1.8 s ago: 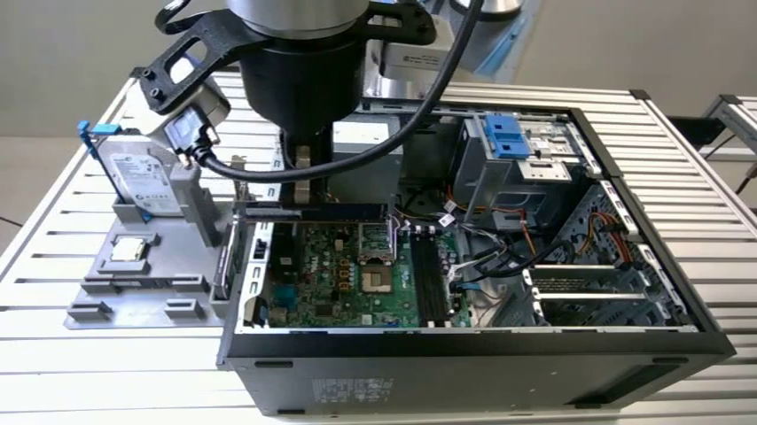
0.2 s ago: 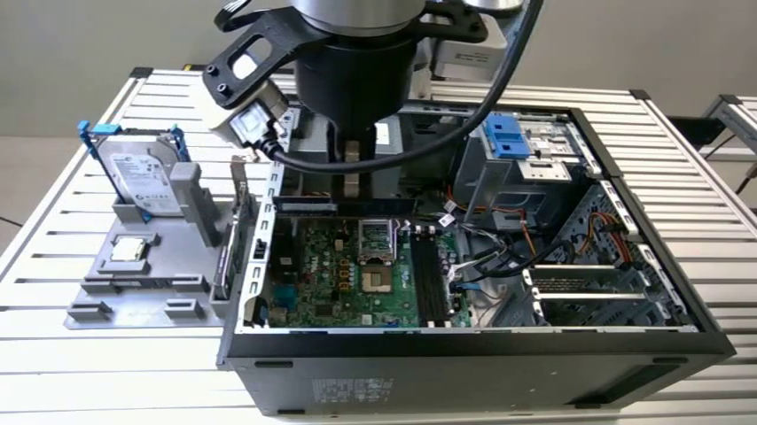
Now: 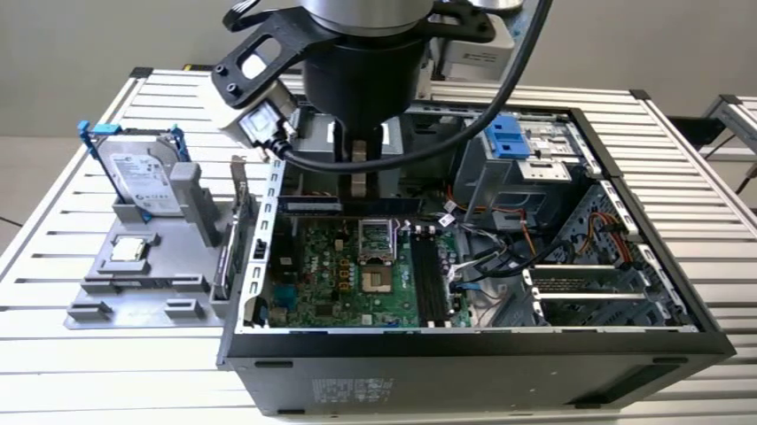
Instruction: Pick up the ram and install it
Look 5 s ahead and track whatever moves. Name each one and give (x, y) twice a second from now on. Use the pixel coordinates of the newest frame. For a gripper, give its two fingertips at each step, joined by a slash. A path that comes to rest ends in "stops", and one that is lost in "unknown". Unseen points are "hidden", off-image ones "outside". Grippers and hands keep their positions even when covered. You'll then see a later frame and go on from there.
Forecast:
RAM stick: (349, 205) (362, 205) (374, 205) (386, 204) (402, 204) (415, 203) (427, 203) (440, 203) (446, 203) (452, 203) (458, 203)
gripper: (353, 210)/(353, 210) (366, 209)/(366, 209) (379, 208)/(379, 208) (391, 208)/(391, 208) (406, 207)/(406, 207) (418, 207)/(418, 207) (430, 207)/(430, 207) (442, 206)/(442, 206) (454, 206)/(454, 206) (461, 207)/(461, 207) (461, 207)/(461, 207)

